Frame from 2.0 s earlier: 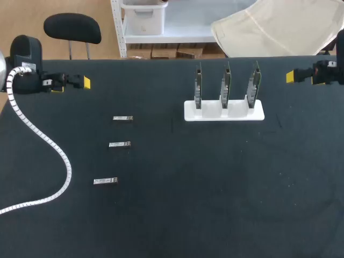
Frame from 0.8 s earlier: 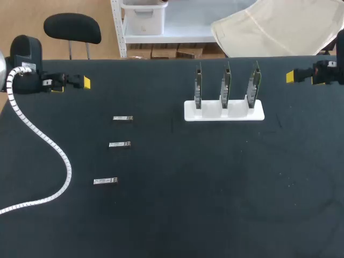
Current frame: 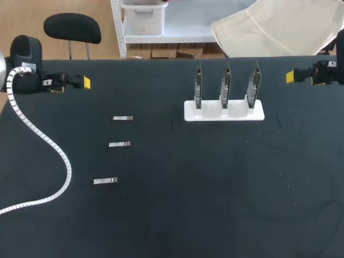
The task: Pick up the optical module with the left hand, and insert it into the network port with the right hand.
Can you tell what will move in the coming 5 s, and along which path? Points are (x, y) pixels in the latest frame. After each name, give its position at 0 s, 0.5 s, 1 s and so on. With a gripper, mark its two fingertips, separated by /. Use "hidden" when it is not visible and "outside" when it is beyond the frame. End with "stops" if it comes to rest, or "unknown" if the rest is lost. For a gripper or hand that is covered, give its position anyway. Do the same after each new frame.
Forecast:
robot's left gripper: (63, 88)/(87, 85) (69, 88)/(91, 98) (81, 80)/(97, 94) (78, 83)/(93, 95) (92, 81)/(100, 104) (107, 83)/(108, 107) (107, 83)/(107, 107) (114, 94)/(111, 119) (115, 100)/(113, 123) (115, 104)/(114, 126) (115, 106)/(114, 129)

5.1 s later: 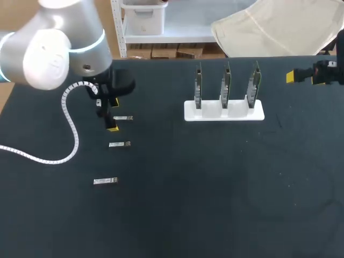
silver optical module: (123, 118) (123, 118) (123, 118) (123, 118) (123, 118) (123, 118) (126, 113) (129, 88) (127, 65) (124, 66) (140, 49)
robot's left gripper: (115, 107)/(114, 129) (117, 107)/(117, 129) (117, 109)/(117, 131) (117, 110)/(116, 131) (116, 111)/(116, 132) (116, 114)/(116, 127) (116, 119)/(116, 122) (127, 89)/(127, 92) (118, 69)/(119, 72) (117, 71)/(118, 74) (136, 51)/(136, 55)

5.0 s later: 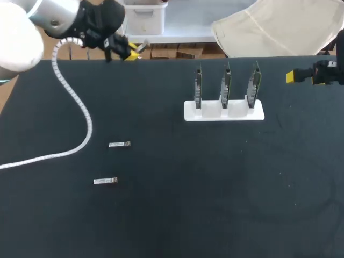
silver optical module: (140, 49) (168, 32) (181, 39) (189, 45) (194, 47) (199, 49) (199, 50) stops
robot's left gripper: (136, 51)/(136, 55) (164, 38)/(165, 41) (180, 47)/(180, 50) (188, 52)/(188, 55) (193, 55)/(194, 57) (197, 56)/(198, 59) (198, 58)/(198, 61) stops
robot's right gripper: (289, 80)/(312, 81) (289, 80)/(312, 81) (289, 80)/(312, 81) (289, 80)/(312, 81) (289, 80)/(312, 81) (289, 80)/(312, 81) (289, 80)/(312, 81) (289, 80)/(312, 81) (289, 80)/(312, 81) (289, 80)/(312, 81) (281, 59)/(302, 52)

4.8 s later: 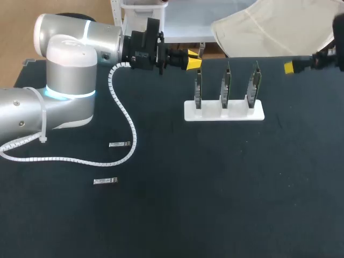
robot's right gripper: (287, 71)/(310, 67) (264, 53)/(281, 44) (261, 50)/(275, 43) (255, 53)/(268, 42) (248, 60)/(252, 45) (235, 61)/(236, 41) (223, 59)/(223, 40) (215, 54)/(212, 37) (211, 55)/(207, 39) (206, 57)/(202, 41) (202, 58)/(199, 41)

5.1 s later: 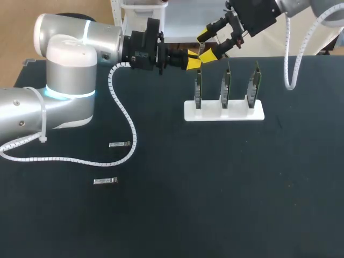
silver optical module: (201, 52) (201, 52) (202, 52) (203, 53) (205, 53) (207, 54) (208, 55) (208, 55) (209, 56) (207, 58) (202, 59)
robot's left gripper: (200, 60)/(200, 62) (200, 60)/(200, 62) (200, 60)/(200, 63) (200, 58)/(200, 63) (199, 52)/(201, 70) (188, 46)/(190, 67) (187, 57)/(188, 79) (185, 62)/(186, 83) stops
robot's right gripper: (201, 58)/(198, 41) (201, 56)/(199, 42) (202, 49)/(201, 46) (205, 48)/(205, 45) (207, 48)/(207, 45) (209, 48)/(208, 45) (209, 49)/(209, 46) (210, 49)/(210, 46) (210, 49)/(209, 46) (207, 52)/(207, 49) (202, 54)/(202, 51)

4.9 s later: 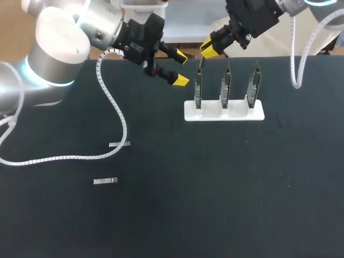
silver optical module: (203, 59) (199, 60) (200, 60) (201, 60) (200, 60) (200, 62) (200, 64) (200, 67) (200, 71) stops
robot's right gripper: (203, 54)/(203, 50) (199, 55)/(198, 52) (199, 58)/(199, 54) (201, 55)/(200, 52) (199, 55)/(199, 52) (199, 57)/(199, 54) (200, 59)/(200, 56) (200, 62)/(200, 59) (200, 65)/(199, 56) (207, 66)/(205, 47) (214, 62)/(211, 48)

